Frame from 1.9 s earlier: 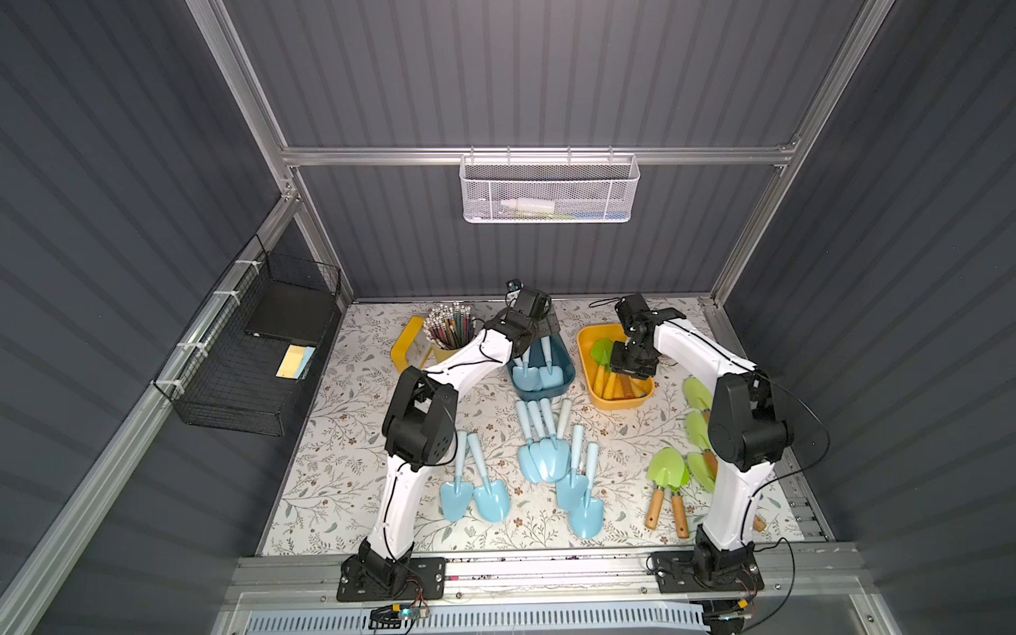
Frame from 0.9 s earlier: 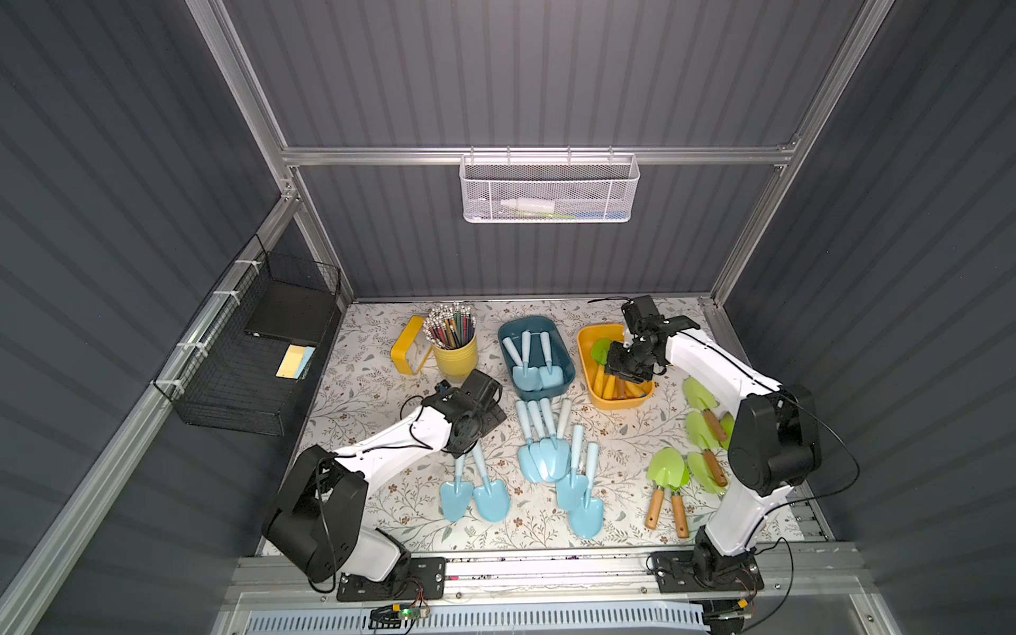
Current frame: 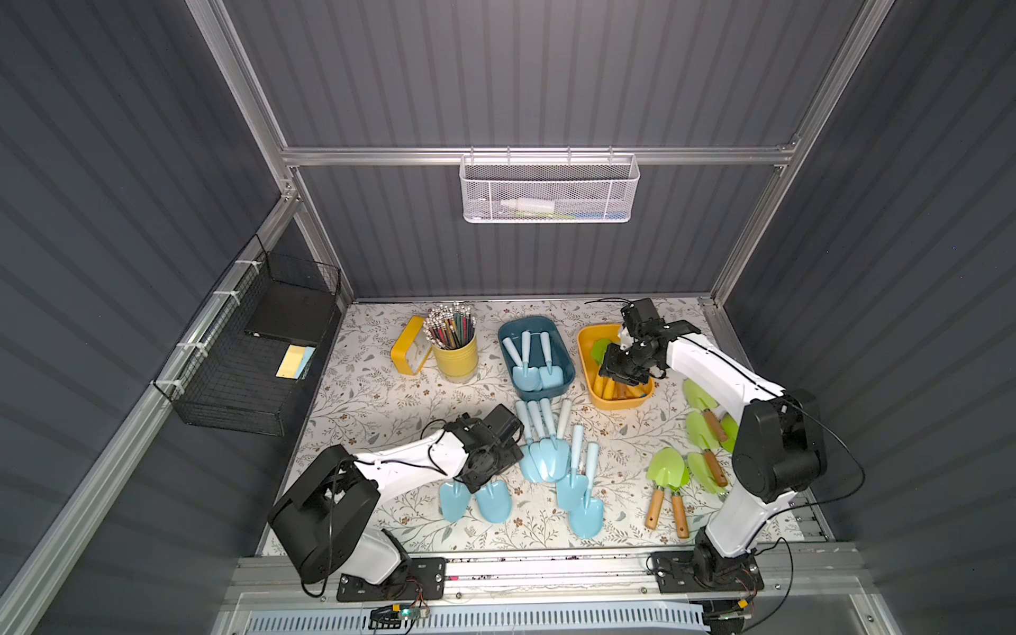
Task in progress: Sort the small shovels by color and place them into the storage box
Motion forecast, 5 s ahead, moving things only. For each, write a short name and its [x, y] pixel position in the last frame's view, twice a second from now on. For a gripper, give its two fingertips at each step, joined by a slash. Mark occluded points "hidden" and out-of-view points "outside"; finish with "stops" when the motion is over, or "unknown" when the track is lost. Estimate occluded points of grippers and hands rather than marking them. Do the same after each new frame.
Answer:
light blue shovel: [491, 483] [512, 459] [518, 438] [537, 369] [537, 348] [528, 358] stops
green shovel with wooden handle: [662, 484] [662, 484] [662, 484] [662, 484] [662, 484] [662, 484] [662, 484] [662, 484] [659, 487] [654, 456] [630, 389]
robot's left gripper: [481, 479]/[512, 457] [509, 451]/[514, 447] [502, 433]/[507, 429] [548, 319]/[554, 317] [502, 320]/[508, 318] [515, 341]/[521, 340] [514, 334]/[538, 328] [521, 308]/[547, 301] [517, 310]/[543, 303] [518, 317]/[543, 311] [515, 335]/[540, 328]
robot's right gripper: [599, 373]/[611, 378] [600, 370]/[613, 374] [600, 370]/[612, 375] [605, 370]/[617, 374] [607, 370]/[619, 374] [611, 381]/[623, 386] [633, 402]/[649, 409] [645, 481]/[662, 489] [642, 503]/[656, 512] [647, 461]/[656, 466] [628, 362]/[636, 365]

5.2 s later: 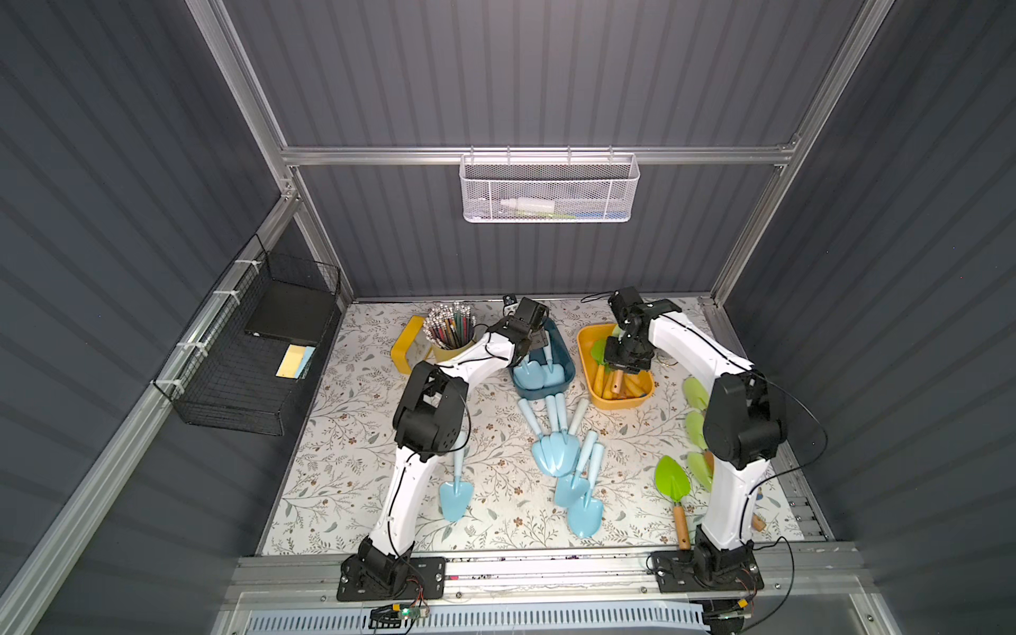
light blue pointed shovel: [457, 483] [457, 483] [457, 483] [457, 483] [457, 483] [466, 478] [523, 403] [544, 357] [529, 359] stops
robot's left gripper: [513, 341]/[538, 334] [506, 342]/[533, 331] [487, 367]/[517, 353] [452, 439]/[486, 424] [450, 453]/[485, 438] [467, 459]/[474, 456] [509, 384]/[515, 382] [535, 328]/[542, 325] [515, 337]/[521, 334] [513, 341]/[535, 333] [526, 312]/[548, 302]
robot's right gripper: [612, 369]/[620, 371] [595, 381]/[606, 382] [603, 359]/[617, 362] [595, 359]/[607, 362] [594, 362]/[605, 365] [600, 357]/[611, 361] [601, 357]/[611, 361] [604, 355]/[615, 360] [604, 361]/[615, 365] [628, 383]/[641, 388] [660, 470]/[685, 478]

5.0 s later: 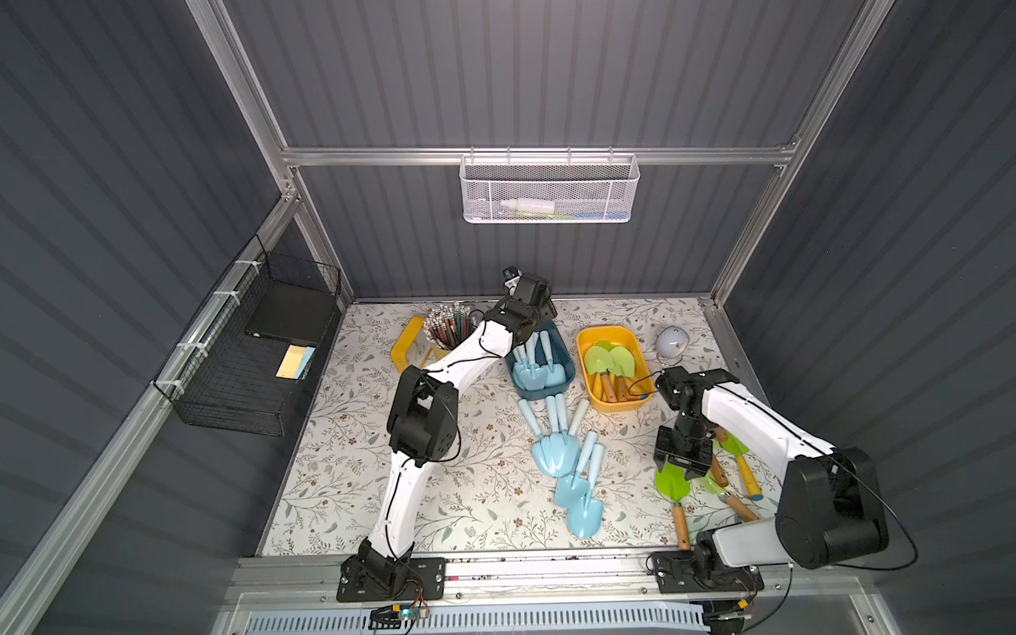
green shovel with wooden handle: [675, 498] [676, 499] [674, 478] [668, 430] [662, 383] [618, 355] [600, 371] stops
robot's left gripper: [526, 312]/[548, 302] [522, 310]/[544, 299] [521, 303]/[542, 292] [514, 297]/[535, 285] [513, 306]/[534, 295] [505, 334]/[527, 324] [499, 328]/[522, 317] [539, 358]/[568, 353] [601, 435]/[633, 442] [591, 461]/[616, 466] [601, 463]/[608, 465]
robot's right gripper: [660, 470]/[685, 478] [661, 498]/[689, 508] [657, 502]/[680, 511] [655, 490]/[665, 494] [656, 385]/[664, 388] [605, 356]/[613, 357] [588, 377]/[596, 378] [610, 344]/[629, 348] [626, 359]/[642, 366] [629, 364]/[644, 371] [631, 367]/[646, 375]

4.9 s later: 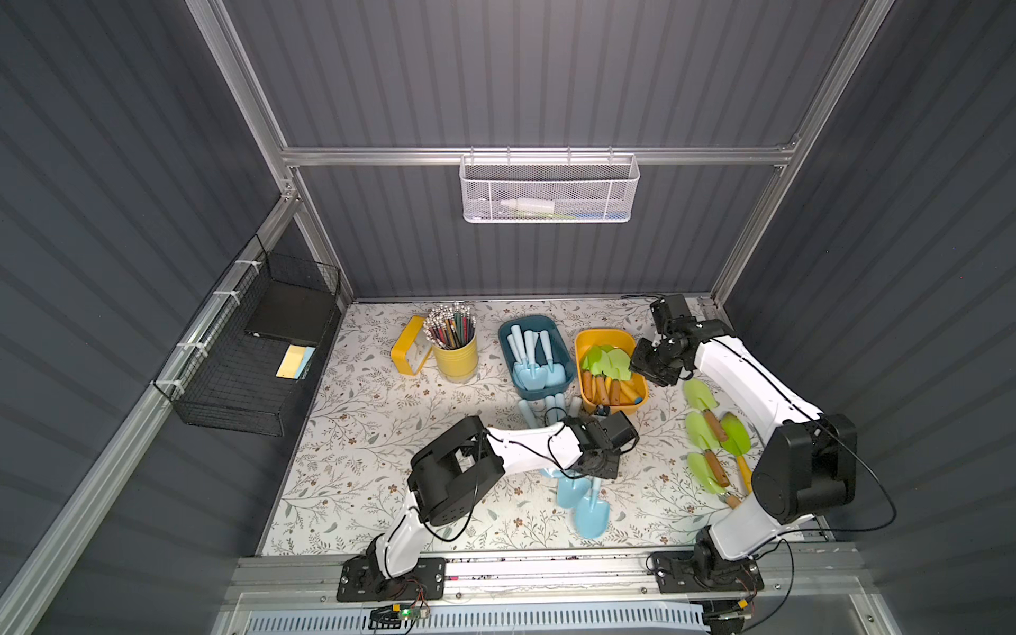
light blue shovel: [594, 497] [600, 475] [547, 358] [532, 358] stops
robot's left gripper: [597, 466]/[606, 468] [599, 439]/[607, 440] [533, 309]/[540, 307] [521, 336]/[528, 336] [518, 327]/[541, 322] [526, 308]/[550, 300] [527, 327]/[550, 320] stops
robot's right gripper: [629, 368]/[644, 376] [636, 364]/[650, 373] [639, 363]/[653, 372] [642, 363]/[656, 372] [666, 379]/[682, 392] [710, 420]/[721, 438] [709, 418]/[721, 435] [718, 409]/[729, 424] [698, 410]/[710, 424] [693, 412]/[707, 425] [694, 426]/[707, 437]

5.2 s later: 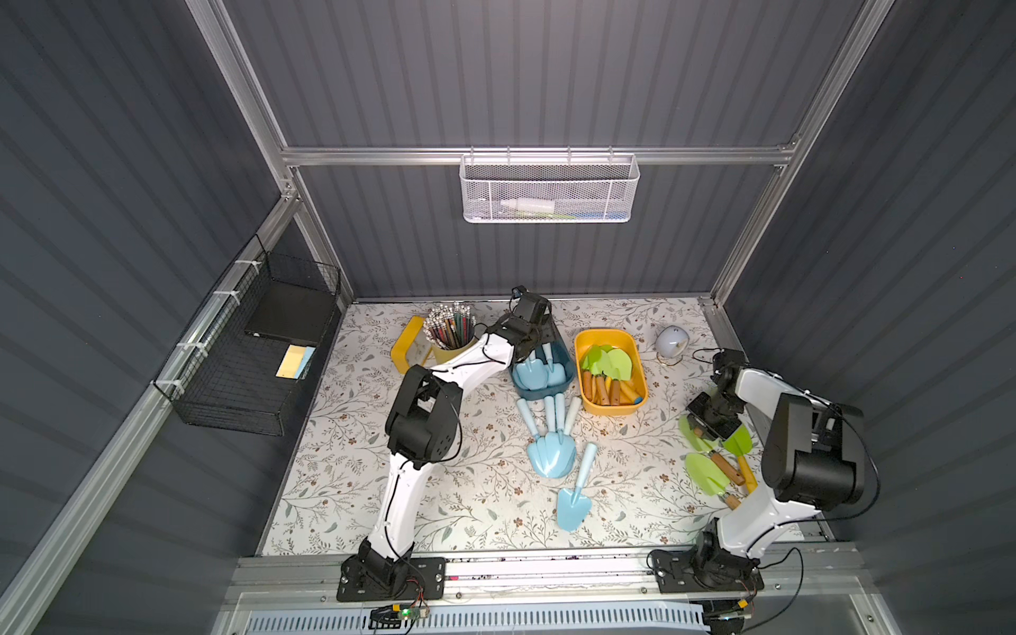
light blue pointed shovel: [576, 491] [576, 491] [576, 491] [576, 491] [576, 491] [576, 491] [580, 491] [592, 474] [586, 414] [533, 348] [535, 354]
green shovel with wooden handle: [711, 408] [713, 392] [654, 373] [620, 365] [622, 371] stops
robot's left gripper: [531, 332]/[553, 326] [530, 332]/[552, 325] [529, 333]/[551, 326] [526, 334]/[549, 327] [559, 386]/[589, 385] [582, 443]/[614, 449] [582, 460]/[608, 466] [592, 460]/[599, 462] [574, 356]/[582, 355] [524, 319]/[531, 317] [521, 334]/[538, 330]
robot's right gripper: [692, 429]/[701, 437] [699, 409]/[707, 415] [627, 364]/[635, 367] [616, 396]/[624, 398] [627, 368]/[643, 373] [662, 360]/[676, 370] [655, 365]/[670, 375] [662, 370]/[675, 380] stops

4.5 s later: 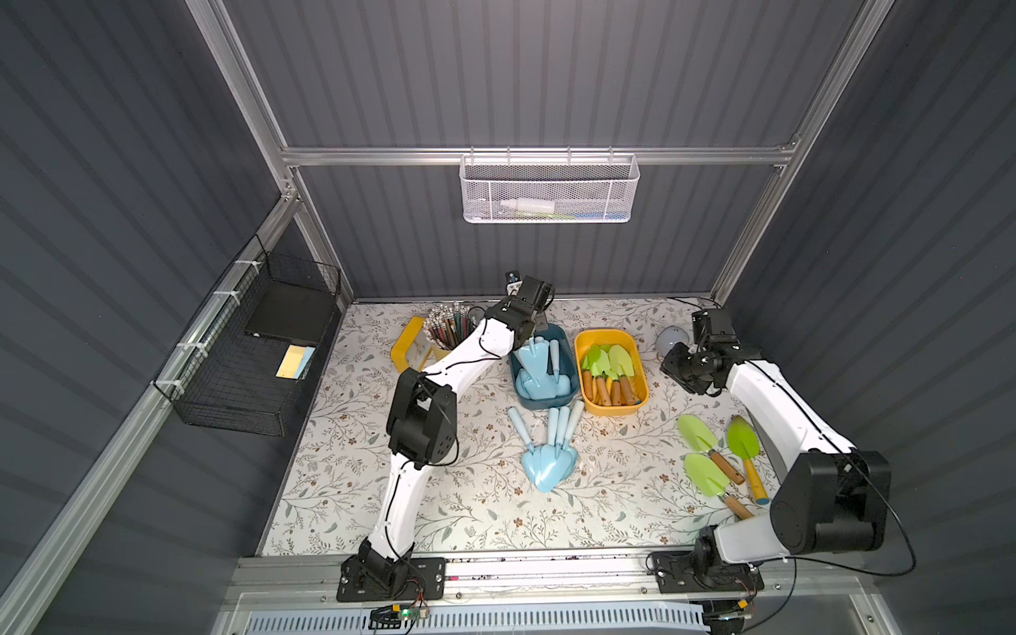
green shovel with wooden handle: [708, 446] [708, 446] [708, 446] [708, 446] [703, 446] [687, 438] [686, 439] [686, 438] [662, 376] [642, 374] [622, 372]
robot's left gripper: [524, 319]/[531, 317] [521, 334]/[538, 330] [527, 315]/[546, 311] [533, 316]/[552, 311] [533, 318]/[552, 313] [535, 318]/[553, 314] [535, 318]/[553, 314] [533, 323]/[552, 319] [533, 323]/[552, 319] [528, 335]/[546, 330] [524, 345]/[551, 338]
robot's right gripper: [662, 366]/[675, 377] [667, 371]/[680, 382] [703, 427]/[718, 440] [715, 447]/[730, 461] [716, 455]/[729, 469] [687, 447]/[697, 460] [671, 436]/[681, 448] [667, 446]/[673, 453] [651, 389]/[659, 393] [610, 387]/[618, 389] [619, 370]/[634, 374]

